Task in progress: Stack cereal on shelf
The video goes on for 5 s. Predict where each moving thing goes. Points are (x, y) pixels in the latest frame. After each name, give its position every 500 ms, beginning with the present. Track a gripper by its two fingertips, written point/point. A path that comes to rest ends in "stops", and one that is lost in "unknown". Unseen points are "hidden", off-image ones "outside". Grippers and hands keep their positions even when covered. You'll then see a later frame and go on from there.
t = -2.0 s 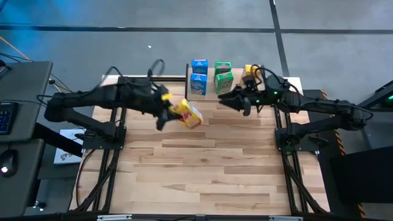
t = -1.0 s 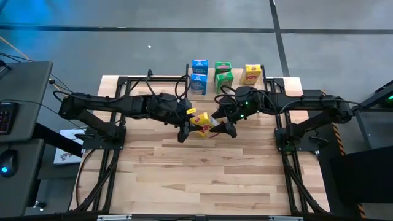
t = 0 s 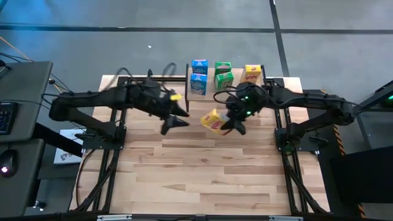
yellow cereal box: (216, 122) (237, 103) (248, 88) (251, 86) (254, 87) (257, 90) (256, 92) (253, 90) (251, 88) stops
robot's left gripper: (190, 117)/(190, 124) (175, 91)/(175, 99) (172, 85)/(172, 91) stops
robot's right gripper: (220, 128)/(220, 124) (237, 112)/(237, 109) (246, 92)/(249, 91) (250, 92)/(254, 90) (248, 93)/(255, 90) (252, 90)/(259, 87) (248, 92)/(254, 87) (248, 86)/(254, 80) (242, 84)/(245, 79) (246, 82)/(248, 78) (243, 85)/(247, 79)

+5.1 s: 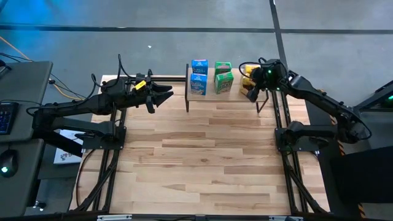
robot's left gripper: (172, 87)/(173, 92) (172, 87)/(173, 92) (172, 87)/(173, 93) (171, 84)/(173, 90) (165, 87)/(167, 94) (155, 104)/(155, 105) (150, 116)/(150, 116) (150, 113)/(150, 113) (153, 120)/(153, 120) (155, 128)/(155, 128) (155, 128)/(155, 128)
robot's right gripper: (243, 86)/(247, 79) (247, 79)/(251, 71) (252, 94)/(254, 91) (246, 91)/(247, 91) (248, 92)/(248, 92) (243, 87)/(243, 87) (243, 90)/(243, 90) (242, 96)/(242, 96) (241, 100)/(241, 100) (248, 112)/(248, 112) (252, 109)/(252, 109)

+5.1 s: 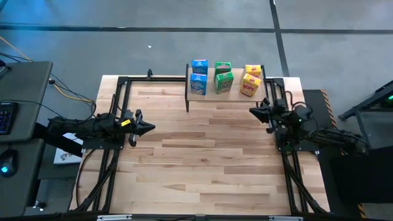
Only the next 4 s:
robot's right gripper: (250, 109)/(250, 109) (243, 117)/(243, 117) (243, 124)/(243, 124) (243, 123)/(243, 123) (246, 121)/(246, 121) stops

